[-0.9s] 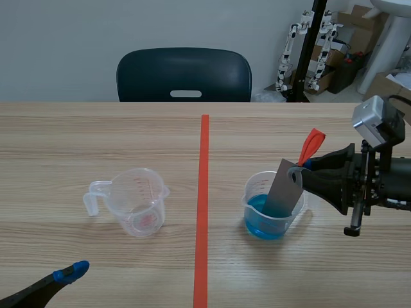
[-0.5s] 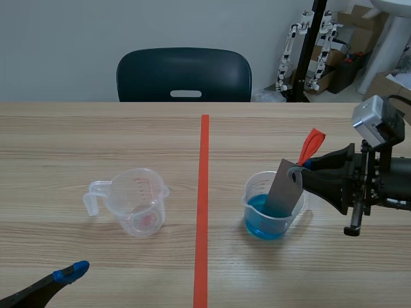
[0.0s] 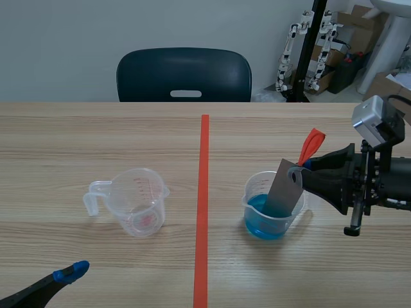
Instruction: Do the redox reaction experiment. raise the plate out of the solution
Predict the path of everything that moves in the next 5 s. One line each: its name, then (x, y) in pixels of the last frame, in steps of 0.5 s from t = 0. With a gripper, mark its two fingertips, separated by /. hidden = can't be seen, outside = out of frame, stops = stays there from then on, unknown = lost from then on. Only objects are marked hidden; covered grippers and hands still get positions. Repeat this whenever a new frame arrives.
metal plate with red loop: (283, 191) (283, 191) (286, 180) (288, 166) (293, 143) (300, 115) (304, 90) (311, 89) (315, 90) stops
robot's left gripper: (88, 275)/outside (88, 275)/outside (89, 281)/outside (30, 272)/(38, 281) outside outside (103, 122)/(103, 122) (166, 121)/(166, 121) (221, 138)/(221, 138) (254, 162)/(254, 162) (249, 178)/(249, 178)
robot's right gripper: (296, 170)/(296, 169) (296, 170)/(296, 169) (296, 168)/(297, 167) (304, 135)/(304, 135) (309, 113)/(309, 112) (320, 74)/(321, 73) (323, 36)/(324, 36) (331, 41)/(332, 41) stops

